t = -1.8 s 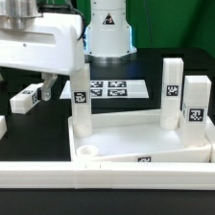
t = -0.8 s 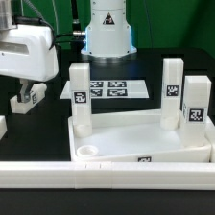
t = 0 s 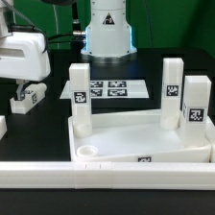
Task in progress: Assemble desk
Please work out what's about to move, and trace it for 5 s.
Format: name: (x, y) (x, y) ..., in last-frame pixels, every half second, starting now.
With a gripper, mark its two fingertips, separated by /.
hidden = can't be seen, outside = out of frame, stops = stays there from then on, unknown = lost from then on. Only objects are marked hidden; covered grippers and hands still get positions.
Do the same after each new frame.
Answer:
white desk leg: (28, 98) (28, 98) (28, 98) (28, 98) (28, 98) (28, 98) (28, 98) (27, 96) (25, 90) (23, 85) (23, 82)
gripper: outside/(15, 99) outside/(22, 98) outside/(29, 99) (1, 99)/(31, 101) (5, 100)/(34, 103) (7, 101)/(34, 103) (9, 104)/(29, 106) (14, 102)/(27, 103) (17, 87)/(30, 87) (13, 79)/(27, 79) (3, 82)/(18, 81)

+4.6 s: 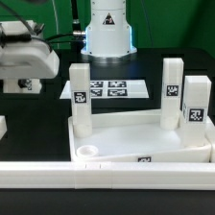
white desk leg: (22, 84) (23, 81) (24, 79) (25, 77) (31, 77) (23, 81) (36, 84) (52, 88) (67, 95) (81, 103) (87, 109)
gripper: (9, 82)/(24, 82) (3, 78)/(18, 78) outside/(13, 80) (10, 61)/(28, 61) (15, 57)/(33, 57) (8, 54)/(26, 56) (34, 55)/(55, 56) (37, 57)/(58, 58) (64, 68)/(87, 69) (73, 72)/(96, 73) (76, 79)/(98, 80)

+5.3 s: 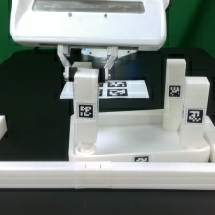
white desk leg: (86, 110) (83, 113) (81, 115) (80, 115) (80, 115) (80, 115) (79, 115) (78, 115) (78, 115) (80, 115) (80, 116)
white desk top with attached legs: (138, 137) (135, 138) (133, 138) stops
gripper: (76, 81)/(97, 82) (72, 86)/(94, 87) (71, 86)/(92, 88) (56, 86)/(103, 90) (56, 77)/(105, 79) (58, 88)/(105, 88) (56, 90)/(103, 89) (62, 88)/(93, 88) (67, 88)/(88, 88) (68, 87)/(85, 90) (72, 88)/(81, 93)

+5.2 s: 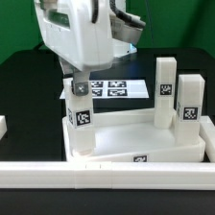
gripper: (72, 87)/(79, 93) (68, 86)/(90, 97) (59, 89)/(99, 95) (57, 93)/(104, 93) (53, 94)/(101, 91) (65, 94)/(88, 92) (66, 93)/(87, 93) (69, 92)/(86, 96) (74, 92)/(84, 98) (71, 91)/(87, 100) (59, 92)/(99, 99)

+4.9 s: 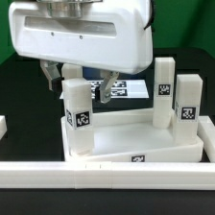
gripper: (61, 91)/(98, 100) (56, 95)/(103, 97) (56, 97)/(104, 95) (67, 97)/(90, 95) (68, 97)/(89, 95) (69, 96)/(89, 97) (72, 95)/(88, 100) (74, 95)/(86, 101) (61, 94)/(101, 102) (59, 97)/(106, 98) (57, 100)/(103, 95)

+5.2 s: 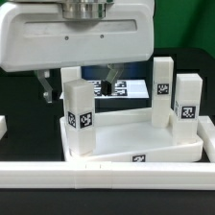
white desk leg: (80, 118) (79, 118) (79, 119) (78, 119) (81, 120) (85, 120) stops
white desk top with attached legs: (130, 137) (127, 137) (128, 137) (128, 137) (129, 136) (135, 137) stops
gripper: (56, 100)/(101, 94) (67, 99)/(89, 96) (67, 99)/(88, 97) (67, 98)/(87, 100) (71, 97)/(86, 102) (77, 97)/(86, 104) (72, 94)/(97, 107) (64, 96)/(108, 103) (58, 99)/(107, 100) (56, 102)/(103, 97) (62, 105)/(105, 98)

